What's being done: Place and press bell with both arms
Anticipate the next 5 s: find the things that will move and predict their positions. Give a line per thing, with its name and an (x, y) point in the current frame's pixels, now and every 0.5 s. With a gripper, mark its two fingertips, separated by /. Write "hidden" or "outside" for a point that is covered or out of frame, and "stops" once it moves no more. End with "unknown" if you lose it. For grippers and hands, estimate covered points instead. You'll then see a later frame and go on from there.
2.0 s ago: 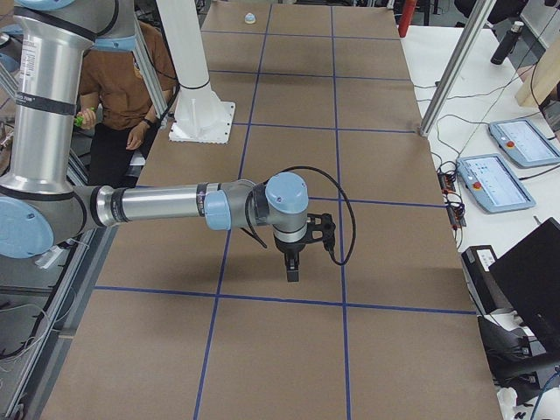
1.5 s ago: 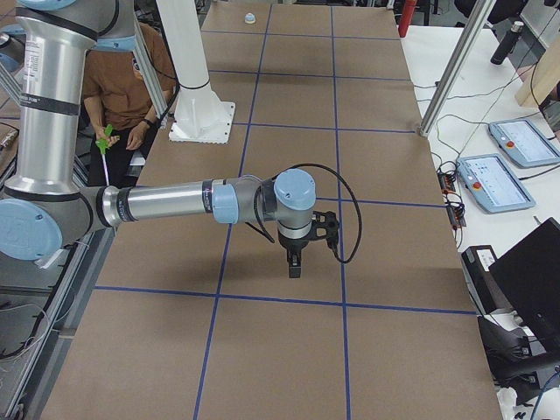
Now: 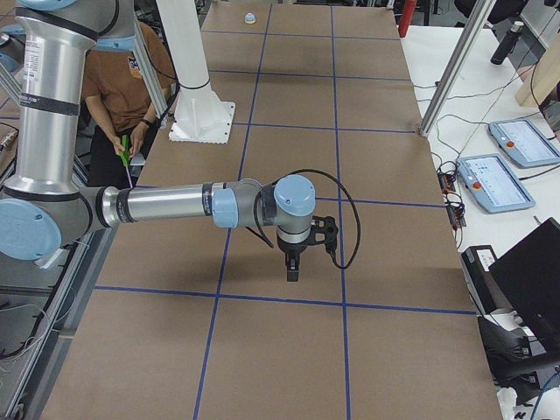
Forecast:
robot's left gripper: outside outside outside/(274, 4) (257, 3)/(257, 4) (247, 4)/(247, 4) (247, 8)/(247, 8) (252, 10)/(252, 11) (252, 7)/(253, 13) (255, 9)/(256, 15) (254, 12)/(254, 19) (252, 15)/(251, 21)
robot's right gripper: (291, 246)/(292, 276) (291, 246)/(291, 276) (292, 242)/(294, 272) (295, 240)/(297, 270) (295, 240)/(297, 269) (294, 239)/(297, 268) (294, 239)/(296, 268) (293, 239)/(296, 268) (293, 237)/(296, 267) stops

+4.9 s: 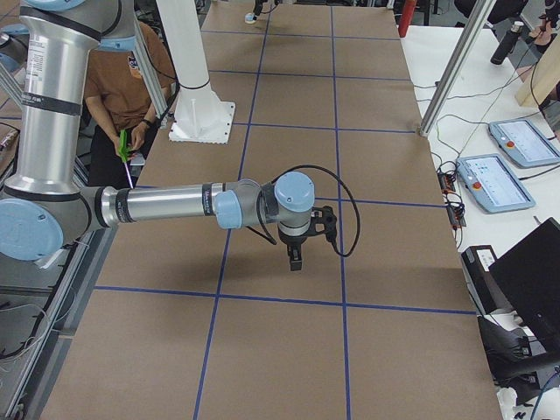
small blue and white bell: (250, 18) (250, 18) (250, 18) (250, 18) (250, 18) (251, 19) (251, 19) (265, 22) (285, 30) (297, 45) (303, 65)
robot's left gripper: (252, 14)/(252, 21) (251, 15)/(250, 22) (250, 14)/(249, 21) (250, 15)/(249, 22) (250, 15)/(249, 22) (249, 18)/(248, 22) (251, 19)/(250, 23) (264, 23)/(264, 27) (290, 24)/(290, 29) (303, 40)/(303, 46) (302, 74)/(302, 81)
robot's right gripper: (291, 236)/(294, 264) (290, 235)/(294, 263) (290, 234)/(294, 262) (290, 233)/(294, 261) (290, 232)/(295, 260) (290, 231)/(295, 259) (290, 228)/(295, 256) (290, 227)/(295, 255) (289, 228)/(293, 256) (290, 228)/(295, 256) (292, 225)/(298, 253)

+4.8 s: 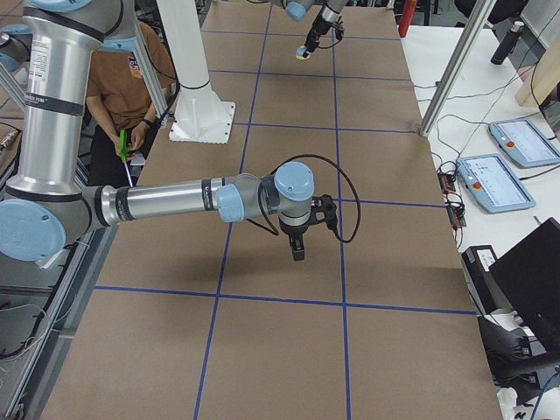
small blue and white bell: (303, 52) (302, 78) (302, 103) (302, 121) (301, 124) stops
robot's left gripper: (302, 54)/(302, 61) (305, 95)/(307, 102) (303, 113)/(304, 121) (301, 118)/(302, 127) (301, 120)/(301, 129) (307, 114)/(308, 125) (316, 87)/(318, 96) (313, 52)/(313, 59) (311, 34)/(309, 40) (308, 29)/(306, 36) (308, 29)/(306, 35)
robot's right gripper: (291, 227)/(297, 254) (293, 224)/(299, 252) (292, 226)/(298, 253) (292, 227)/(297, 254) (292, 227)/(297, 255) (301, 216)/(306, 243) (324, 173)/(326, 196) (314, 133)/(313, 149) (301, 120)/(300, 122) stops

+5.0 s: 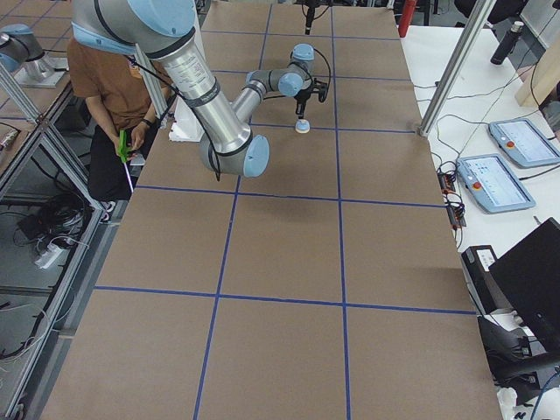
robot's left gripper: (308, 29)/(306, 35) (307, 28)/(305, 35) (307, 28)/(305, 34) (307, 25)/(304, 32) (308, 10)/(303, 16) outside outside outside stops
robot's right gripper: (300, 119)/(300, 119) (303, 121)/(303, 121) (304, 119)/(304, 119) (311, 124)/(311, 124) (316, 154)/(316, 159) (309, 205)/(312, 223) (286, 236)/(291, 265) (284, 242)/(289, 271) stops

